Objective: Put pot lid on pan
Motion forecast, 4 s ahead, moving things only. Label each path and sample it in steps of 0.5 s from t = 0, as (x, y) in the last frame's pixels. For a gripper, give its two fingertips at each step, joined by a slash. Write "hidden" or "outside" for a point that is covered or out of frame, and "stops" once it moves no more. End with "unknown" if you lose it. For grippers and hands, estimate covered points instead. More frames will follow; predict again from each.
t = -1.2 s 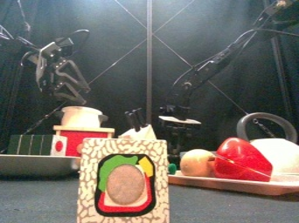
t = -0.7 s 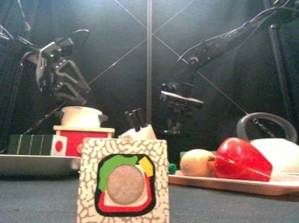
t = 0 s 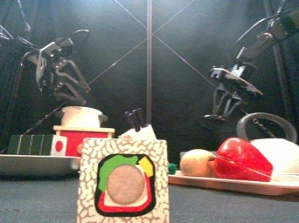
black pot lid: (216, 122) (246, 139) hidden hidden hidden hidden hidden hidden hidden
right gripper: (214, 115)/(224, 118) (244, 133)/(253, 135) (246, 143)/(256, 145) (248, 149)/(257, 152) (245, 151)/(259, 154) (242, 152)/(262, 155) (241, 152)/(262, 155) (239, 151)/(261, 154) (235, 148)/(256, 152)

